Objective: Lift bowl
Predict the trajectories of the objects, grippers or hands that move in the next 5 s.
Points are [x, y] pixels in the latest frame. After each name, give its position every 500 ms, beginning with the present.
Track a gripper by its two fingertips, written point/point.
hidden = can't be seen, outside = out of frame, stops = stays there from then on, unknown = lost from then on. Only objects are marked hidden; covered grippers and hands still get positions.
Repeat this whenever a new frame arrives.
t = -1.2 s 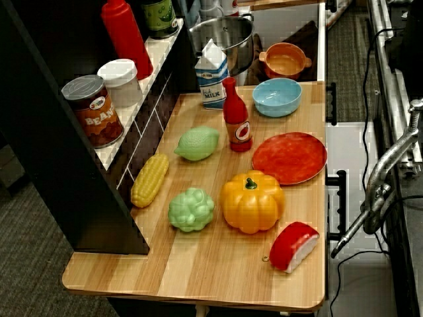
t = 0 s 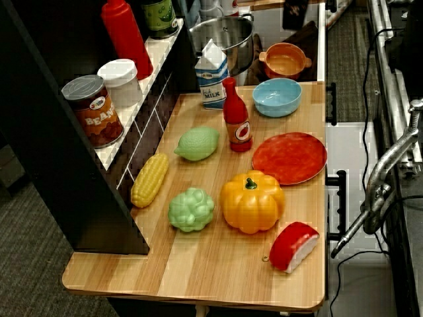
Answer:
black robot gripper: [293, 28]/[290, 1] [276, 45]/[275, 18] [270, 49]/[268, 22] [266, 50]/[264, 24] [264, 53]/[262, 29] [266, 62]/[263, 37] [268, 69]/[264, 45] [268, 75]/[265, 51] [269, 81]/[265, 57] [269, 87]/[266, 65] [270, 93]/[267, 74]

